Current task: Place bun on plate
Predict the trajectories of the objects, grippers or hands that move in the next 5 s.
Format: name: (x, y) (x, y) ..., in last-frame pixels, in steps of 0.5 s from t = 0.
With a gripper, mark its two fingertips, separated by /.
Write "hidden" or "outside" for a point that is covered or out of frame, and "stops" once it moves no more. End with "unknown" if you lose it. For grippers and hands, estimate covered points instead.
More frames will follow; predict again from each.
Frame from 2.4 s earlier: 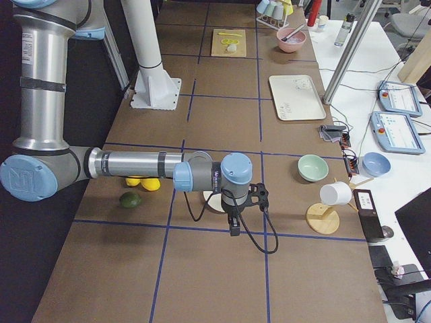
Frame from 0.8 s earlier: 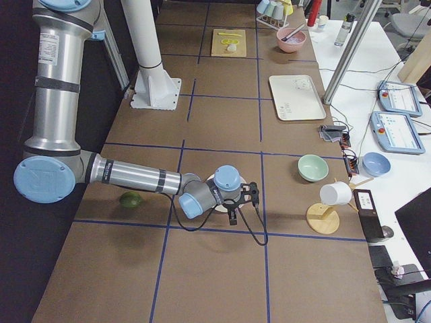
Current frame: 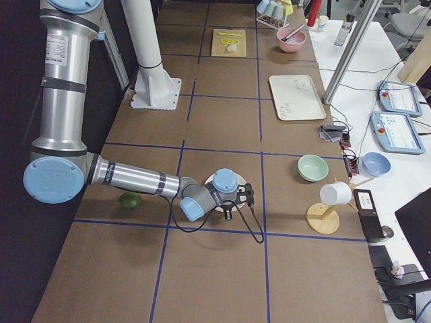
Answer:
round cream plate: (226, 192) (234, 178) (244, 157) (252, 123) (243, 102) (236, 92) (232, 92) stops
left gripper: (228, 219)/(228, 213) (238, 204)/(238, 199) (247, 181)/(247, 176) (252, 142)/(252, 138) (239, 116)/(239, 112) (229, 103)/(229, 100) (230, 107)/(231, 103) (242, 116)/(243, 111) (254, 124)/(256, 120) (258, 160)/(261, 157) (261, 201)/(266, 197)

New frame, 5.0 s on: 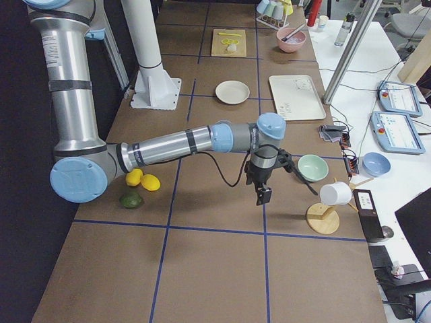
small white bun: (232, 48) (232, 48) (232, 48) (232, 48) (232, 48) (232, 48) (232, 53) (233, 61) (234, 70) (233, 78) (233, 86)
left gripper: (261, 205)/(266, 201) (250, 215)/(254, 212) (239, 226)/(242, 222) (229, 237)/(231, 233) stops
right gripper: outside outside outside (243, 30)/(243, 26) (238, 39)/(238, 35) (232, 49)/(233, 45) (231, 57)/(232, 53) (232, 65)/(233, 61) (234, 72)/(234, 68) (234, 80)/(235, 76) (235, 88)/(235, 84)

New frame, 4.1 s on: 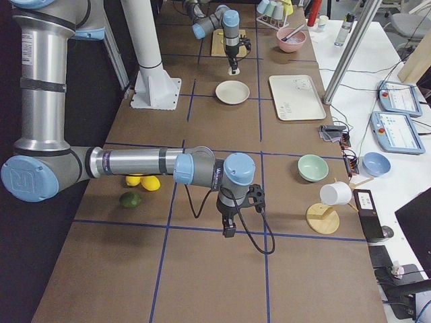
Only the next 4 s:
small white bun: (234, 71) (233, 79) (233, 87) (232, 94) stops
right gripper: (234, 73)/(234, 69) (234, 81)/(235, 77) (235, 89)/(235, 85) (236, 88)/(236, 84) (236, 55)/(236, 51) outside outside outside outside

